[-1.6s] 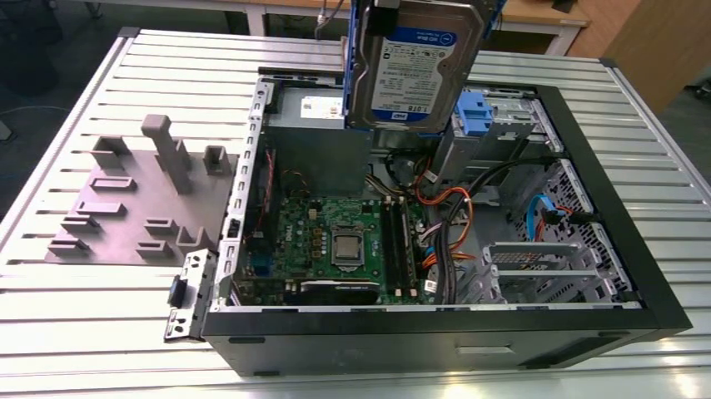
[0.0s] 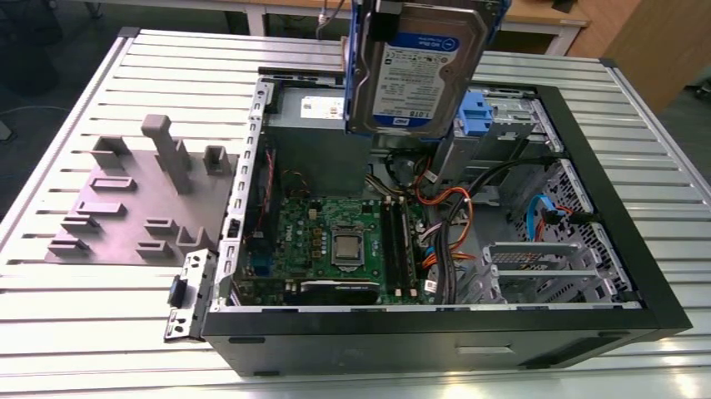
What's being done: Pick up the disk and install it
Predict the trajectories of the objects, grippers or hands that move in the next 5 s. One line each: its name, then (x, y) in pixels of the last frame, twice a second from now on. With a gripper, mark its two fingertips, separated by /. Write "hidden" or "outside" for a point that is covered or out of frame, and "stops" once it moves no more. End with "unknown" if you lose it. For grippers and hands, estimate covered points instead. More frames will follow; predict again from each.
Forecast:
hard disk in blue caddy: (416, 61) (418, 67) (420, 73) (420, 75) (420, 75) stops
gripper: (381, 19)/(382, 38) (382, 24)/(383, 43) (383, 30)/(384, 49) (383, 31)/(384, 50) (383, 31)/(384, 51) (383, 31)/(385, 51) (383, 33)/(385, 53) stops

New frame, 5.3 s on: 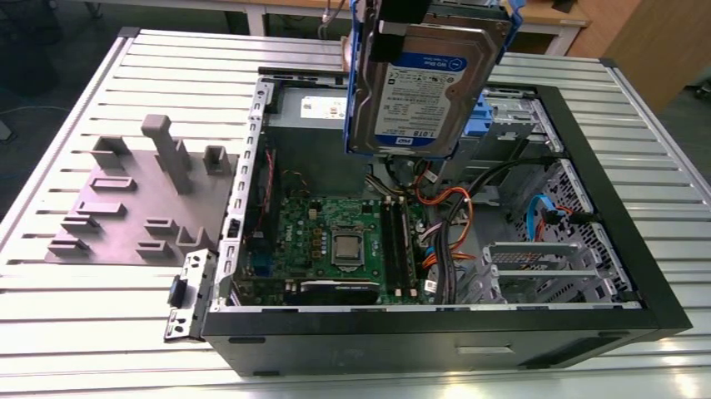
hard disk in blue caddy: (422, 81) (422, 82) (423, 86) (425, 92) (430, 99) (437, 105) (448, 108) (459, 111) (464, 116) (470, 123) (477, 134)
gripper: (384, 37)/(386, 57) (384, 37)/(386, 58) (385, 41)/(386, 62) (386, 48)/(387, 70) (388, 57)/(390, 79) (394, 60)/(396, 83) (407, 62)/(410, 85) (422, 65)/(425, 87) (429, 69)/(433, 92) (431, 79)/(436, 103) (438, 91)/(443, 116)

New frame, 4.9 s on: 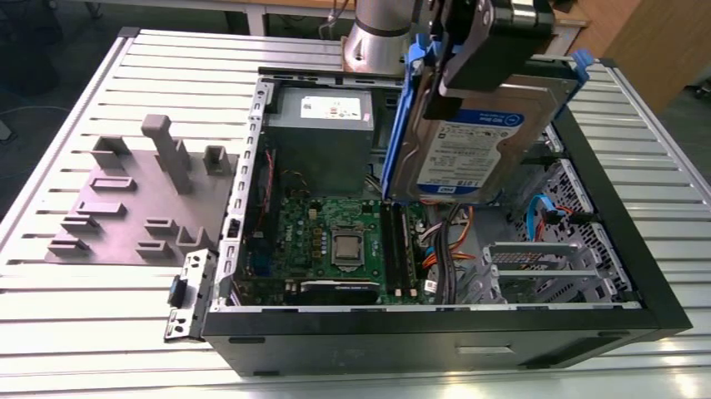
hard disk in blue caddy: (473, 133) (491, 140) (503, 148) (508, 158) (512, 166) (512, 167) (513, 171) (516, 175) (522, 177) (529, 180) (530, 184)
gripper: (436, 89)/(440, 114) (456, 97)/(462, 122) (467, 101)/(473, 126) (470, 113)/(477, 140) (472, 122)/(479, 149) (472, 122)/(479, 150) (473, 126)/(480, 154) (474, 131)/(481, 159) (483, 134)/(490, 162) (491, 137)/(499, 165) (492, 141)/(500, 169)

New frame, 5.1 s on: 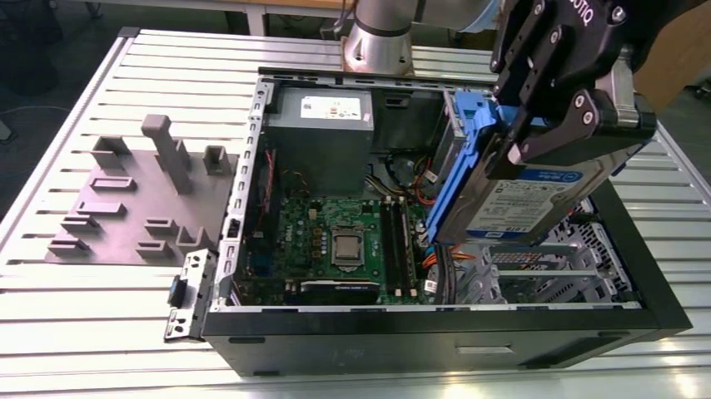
hard disk in blue caddy: (530, 185) (535, 189) (547, 192) (562, 194) (578, 194) (588, 195) (588, 195) (589, 197) (590, 199) stops
gripper: (492, 142)/(500, 169) (497, 146)/(505, 174) (510, 151)/(519, 179) (530, 154)/(541, 181) (550, 155)/(562, 183) (556, 156)/(568, 183) (556, 156)/(568, 183) (556, 157)/(568, 184) (558, 161)/(570, 188) stops

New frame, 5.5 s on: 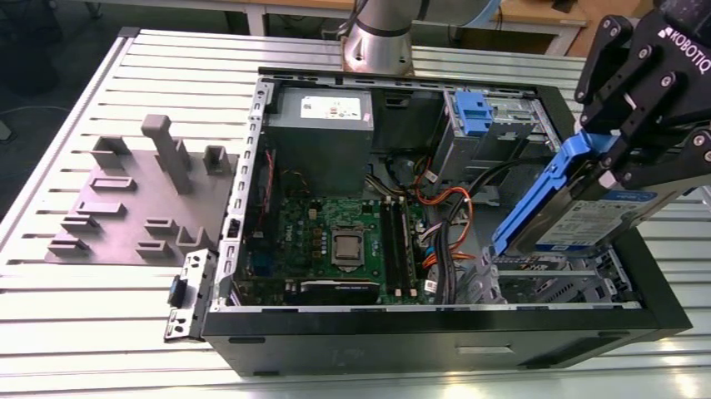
hard disk in blue caddy: (600, 202) (598, 205) (596, 209) (594, 211) (592, 213) (591, 215) (590, 216) (589, 217) (589, 217) (556, 251) (534, 270)
gripper: (571, 164)/(584, 191) (569, 168)/(582, 195) (567, 172)/(579, 199) (567, 175)/(579, 201) (567, 176)/(579, 203) (567, 178)/(578, 205) (565, 181)/(576, 207) (564, 182)/(576, 208) (564, 182)/(576, 208) (564, 180)/(577, 210) (559, 179)/(576, 219)

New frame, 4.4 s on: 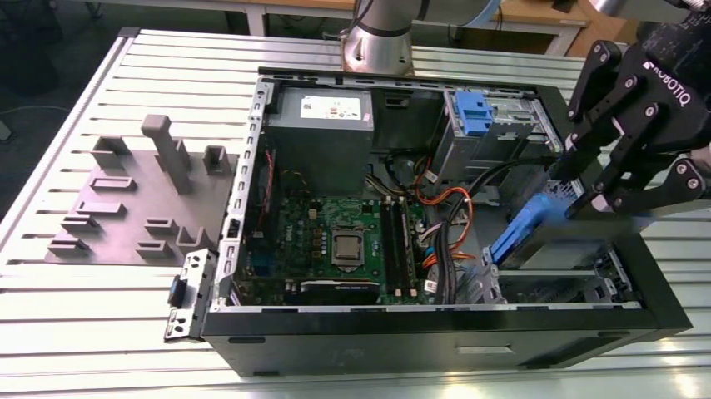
hard disk in blue caddy: (561, 247) (538, 266) (524, 277) stops
gripper: (564, 181)/(576, 209) (560, 178)/(577, 218) (555, 185)/(571, 224) (551, 198)/(561, 223) (549, 213)/(552, 220) (546, 222)/(546, 222) (541, 227)/(541, 228) (536, 232)/(537, 233) (534, 235)/(534, 236) stops

